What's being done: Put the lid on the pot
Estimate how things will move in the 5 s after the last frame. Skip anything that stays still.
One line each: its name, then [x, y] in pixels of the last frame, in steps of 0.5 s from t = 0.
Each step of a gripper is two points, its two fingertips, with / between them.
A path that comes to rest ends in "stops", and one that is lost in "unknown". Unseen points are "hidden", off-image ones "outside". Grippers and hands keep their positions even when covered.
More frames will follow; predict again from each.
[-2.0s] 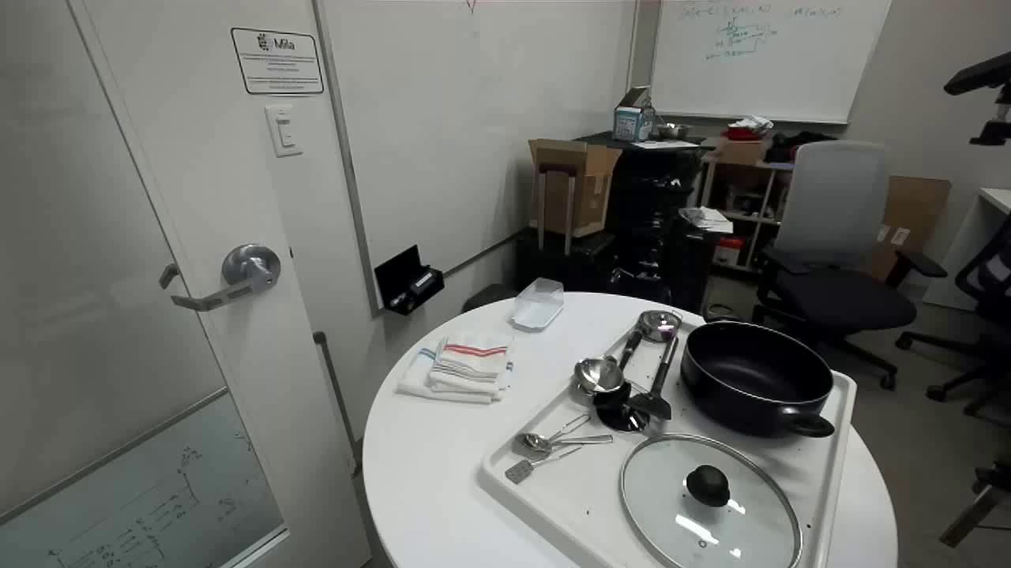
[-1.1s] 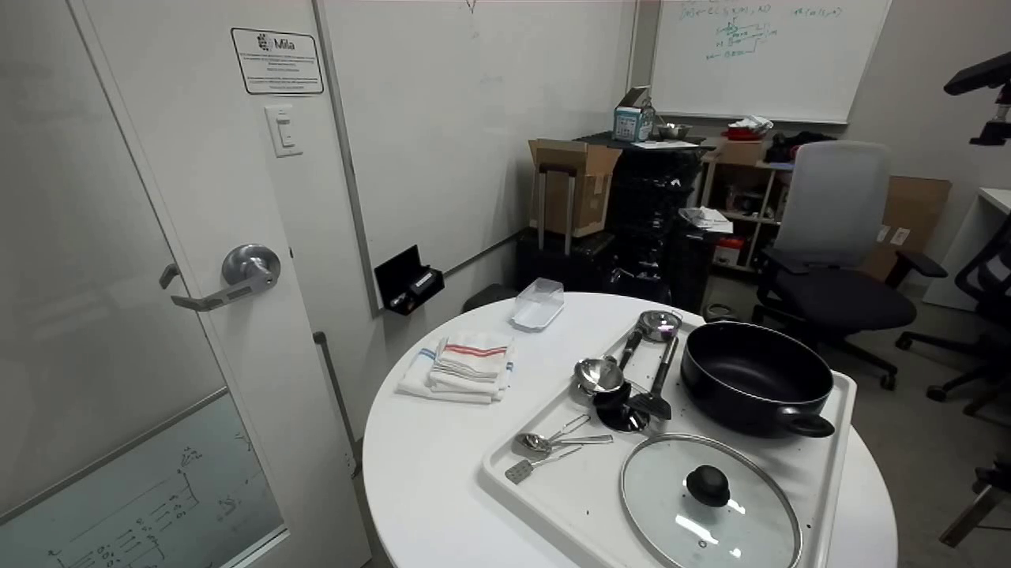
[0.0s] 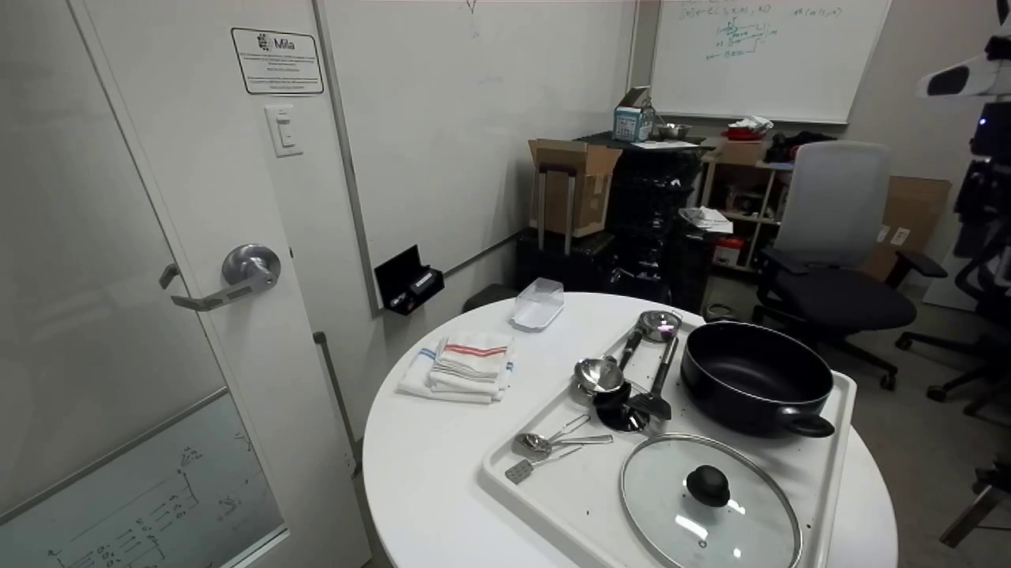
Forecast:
gripper: [963, 255]/[1002, 281] [889, 325]/[922, 367] [830, 375]/[851, 424] [772, 398]/[780, 447] [742, 422]/[745, 472] [724, 438]/[726, 488] [718, 448]/[717, 498] [715, 457]/[713, 506] [710, 471]/[709, 501] [708, 470]/[706, 496] [718, 486]/[719, 514]

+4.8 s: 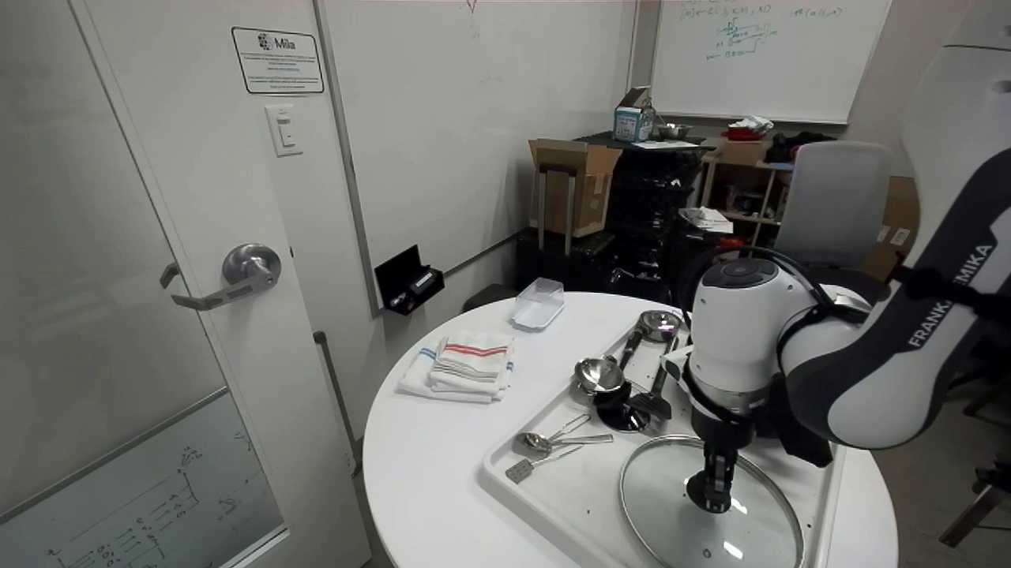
glass lid with black knob: [711, 506] [719, 513] [716, 495] [704, 450] [703, 412] [719, 386] [734, 360] [744, 347] [746, 351] stops
gripper: [713, 478]/[712, 505] [721, 484]/[722, 512] [719, 462]/[720, 488] [707, 416]/[705, 440] [711, 373]/[705, 391] [727, 341]/[718, 355] [749, 326]/[736, 338] [757, 324]/[740, 334] [759, 331]/[740, 338] stops

